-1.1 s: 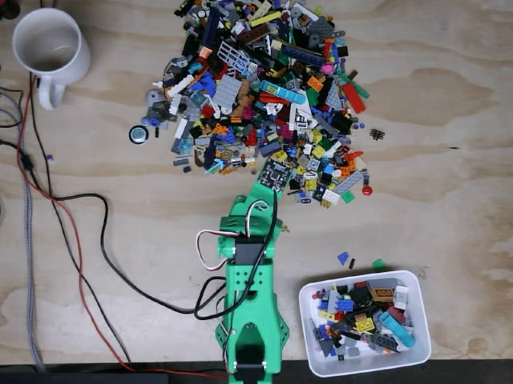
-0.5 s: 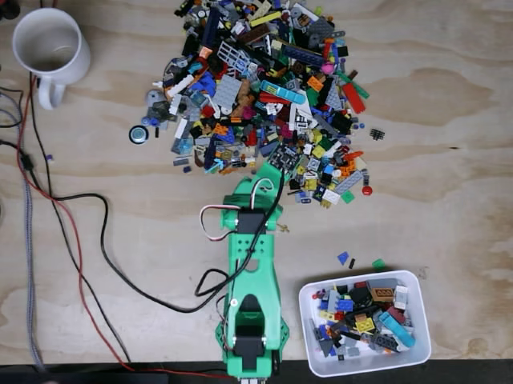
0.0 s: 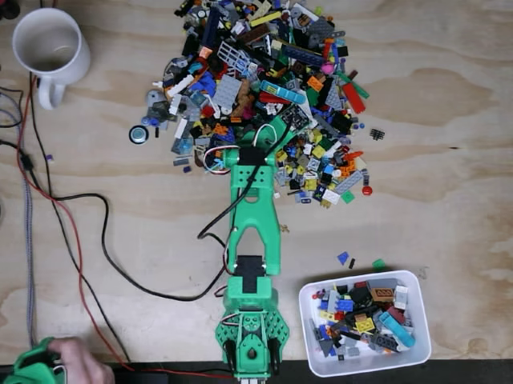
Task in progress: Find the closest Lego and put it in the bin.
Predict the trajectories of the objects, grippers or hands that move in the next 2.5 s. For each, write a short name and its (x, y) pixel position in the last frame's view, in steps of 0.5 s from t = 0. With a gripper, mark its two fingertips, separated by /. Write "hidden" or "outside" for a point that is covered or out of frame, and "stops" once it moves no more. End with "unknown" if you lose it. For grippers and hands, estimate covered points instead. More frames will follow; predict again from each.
gripper: (263, 167)/(258, 157) (272, 165)/(268, 155) (273, 167)/(272, 163) (296, 212)/(295, 208) (357, 275)/(357, 270) (376, 324)/(379, 312)

